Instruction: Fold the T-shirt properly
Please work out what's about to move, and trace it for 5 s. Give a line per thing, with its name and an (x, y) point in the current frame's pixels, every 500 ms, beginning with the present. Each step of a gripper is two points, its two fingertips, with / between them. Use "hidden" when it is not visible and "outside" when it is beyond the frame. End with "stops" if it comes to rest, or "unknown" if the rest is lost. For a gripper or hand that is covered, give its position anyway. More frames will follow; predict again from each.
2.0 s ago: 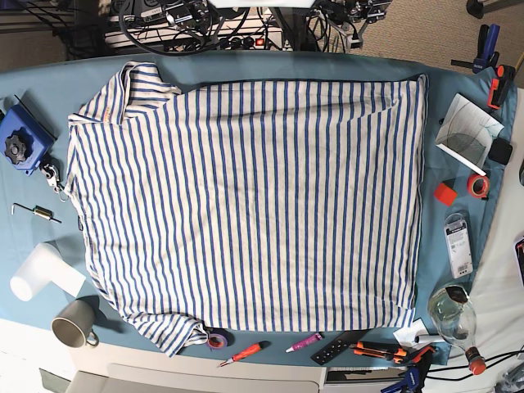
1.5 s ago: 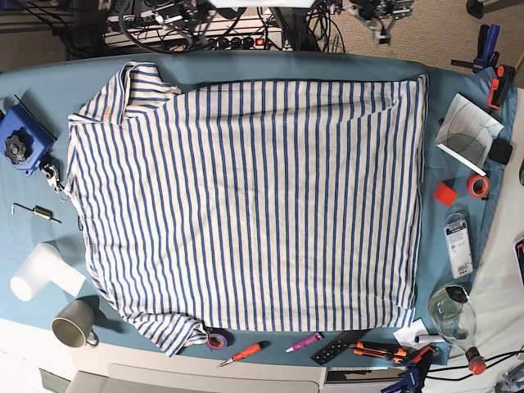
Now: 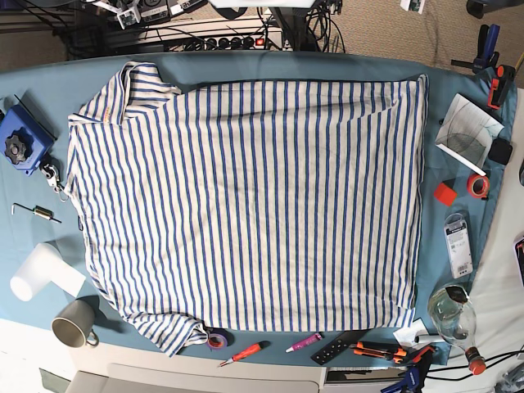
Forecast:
robot's left gripper: outside (382, 12)/(382, 11) (380, 33)/(379, 33) (391, 54)/(368, 43) (395, 71)/(372, 61) (394, 74)/(372, 63) (393, 81)/(370, 70) (424, 103)/(398, 95) (420, 99)/(398, 93) (416, 98)/(413, 97) (414, 97)/(412, 97)
robot's right gripper: outside (152, 20)/(151, 20) (155, 30)/(131, 42) (134, 76)/(106, 82) (109, 100)/(82, 104) (127, 95)/(103, 98) (141, 93)/(116, 96) (141, 92)/(116, 95) (141, 92)/(117, 95) (131, 91)/(129, 92) (109, 96)/(108, 96)

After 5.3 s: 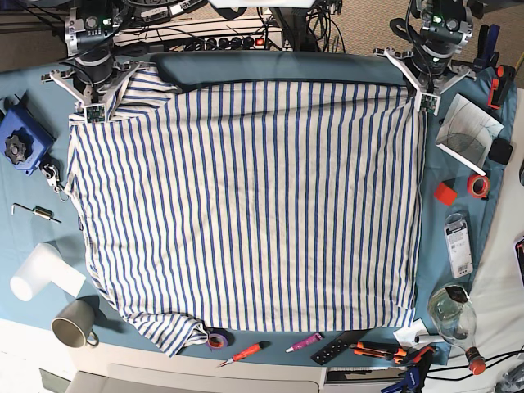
robot's left gripper: (414, 97)/(412, 97) (414, 98)/(412, 97) (414, 98)/(412, 97) (414, 98)/(412, 97) (414, 99)/(412, 98) (414, 99)/(412, 98) (414, 99)/(412, 98) (414, 99)/(412, 98) (414, 99)/(411, 99) (414, 99)/(412, 99) (411, 108)/(409, 108)
robot's right gripper: (99, 93)/(98, 93) (114, 99)/(95, 100) (119, 92)/(102, 92) (108, 85)/(108, 85) (105, 84)/(104, 84) (111, 89)/(92, 91) (122, 89)/(103, 92) (115, 79)/(100, 80) (96, 67)/(94, 67) (83, 87)/(81, 87) (82, 104)/(80, 104)

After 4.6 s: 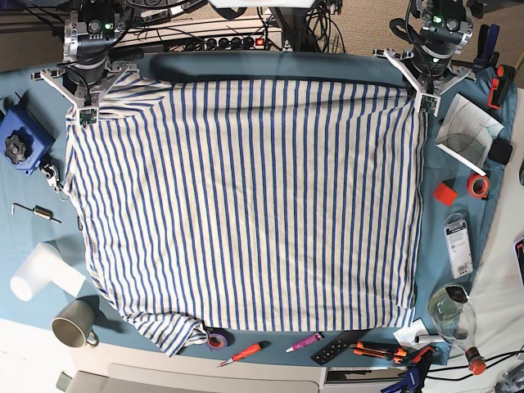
blue and white striped T-shirt: (246, 205) (247, 208) (250, 216) (251, 226) (249, 238) (248, 243) (246, 247) (246, 247) stops
robot's left gripper: (414, 99)/(412, 99) (412, 112)/(409, 111) (438, 114)/(436, 114) (435, 130)/(433, 130) (443, 158)/(440, 158) (429, 196)/(427, 195) (423, 235)/(420, 234) (412, 242)/(410, 241) (412, 254)/(409, 254) (405, 247)/(403, 247) (409, 258)/(406, 258)
robot's right gripper: (83, 90)/(81, 90) (81, 113)/(79, 113) (82, 136)/(81, 136) (80, 158)/(78, 158) (78, 185)/(77, 185) (78, 211)/(76, 211) (77, 213)/(76, 212) (77, 213)/(76, 212) (80, 220)/(79, 219) (80, 237)/(79, 236) (88, 241)/(87, 241)

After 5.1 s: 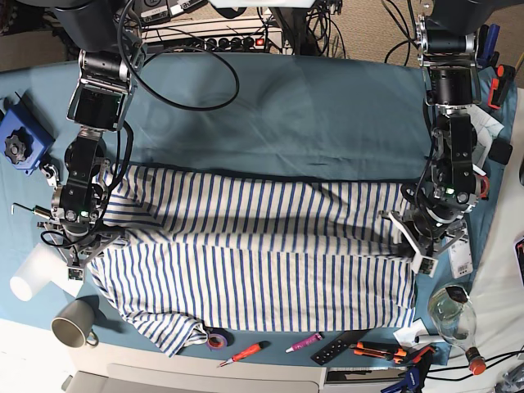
blue and white striped T-shirt: (246, 251) (246, 251) (246, 251) (246, 251) (246, 251) (246, 251) (246, 251) (246, 251) (246, 251) (244, 248) (239, 237)
robot's left gripper: (406, 258)/(398, 256) (419, 249)/(396, 244) (426, 228)/(404, 224) (417, 214)/(400, 211) (416, 214)/(401, 212) (411, 215)/(396, 214) (403, 215)/(389, 214) (403, 215)/(389, 214) (398, 214)/(396, 214) (398, 214)/(395, 214) (410, 209)/(408, 208)
robot's right gripper: (90, 241)/(88, 241) (85, 260)/(72, 257) (85, 228)/(72, 224) (66, 187)/(56, 181) (81, 177)/(70, 171) (62, 179)/(52, 174) (91, 177)/(82, 172) (91, 173)/(90, 172) (92, 174)/(90, 173) (78, 180)/(76, 179) (58, 153)/(56, 153)

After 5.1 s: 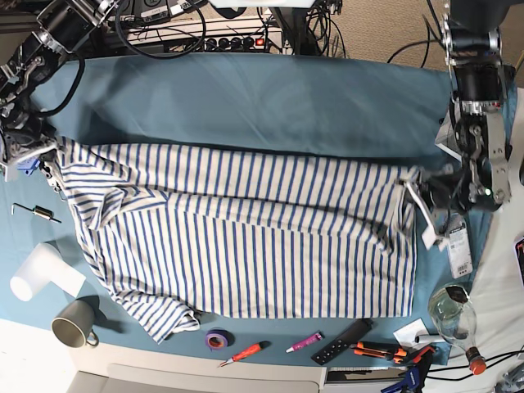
blue and white striped T-shirt: (238, 235) (237, 210) (243, 185) (245, 171) (247, 166) stops
robot's left gripper: (409, 197)/(406, 197) (413, 162)/(410, 161) (432, 136)/(429, 135) (431, 120)/(428, 120) (435, 114)/(433, 113) (445, 117)/(429, 112) (453, 161)/(434, 154) (455, 208)/(435, 201) (432, 222)/(404, 213) (437, 231)/(408, 223) (478, 237)/(450, 235)
robot's right gripper: (54, 148)/(53, 147) (56, 118)/(55, 118) (56, 96)/(55, 95) (59, 78)/(58, 78) (58, 72)/(57, 71) (67, 82)/(60, 80) (44, 123)/(36, 122) (34, 158)/(26, 156) (48, 158)/(40, 157) (88, 218)/(79, 218) (112, 247)/(96, 251)

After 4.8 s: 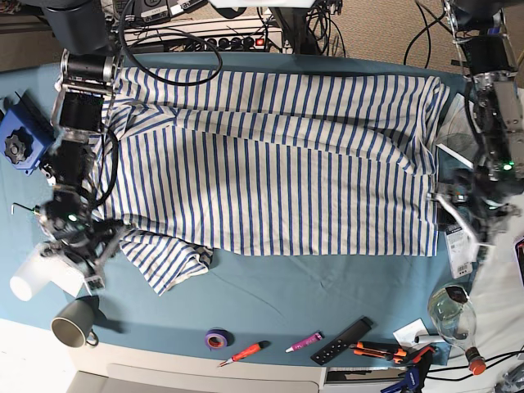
robot's left gripper: (470, 236)/(441, 232) (473, 237)/(445, 235) (473, 238)/(445, 235) (474, 240)/(446, 237) (474, 240)/(446, 237) (474, 240)/(446, 237) (474, 239)/(446, 236) (472, 240)/(444, 237) (471, 240)/(443, 237) (454, 251)/(427, 245) (450, 258)/(426, 254)
robot's right gripper: (110, 245)/(95, 250) (121, 222)/(106, 226) (106, 217)/(106, 217) (117, 210)/(117, 210) (138, 161)/(137, 162) (144, 169)/(128, 176) (114, 231)/(96, 232) (129, 225)/(113, 223) (154, 232)/(138, 230) stops

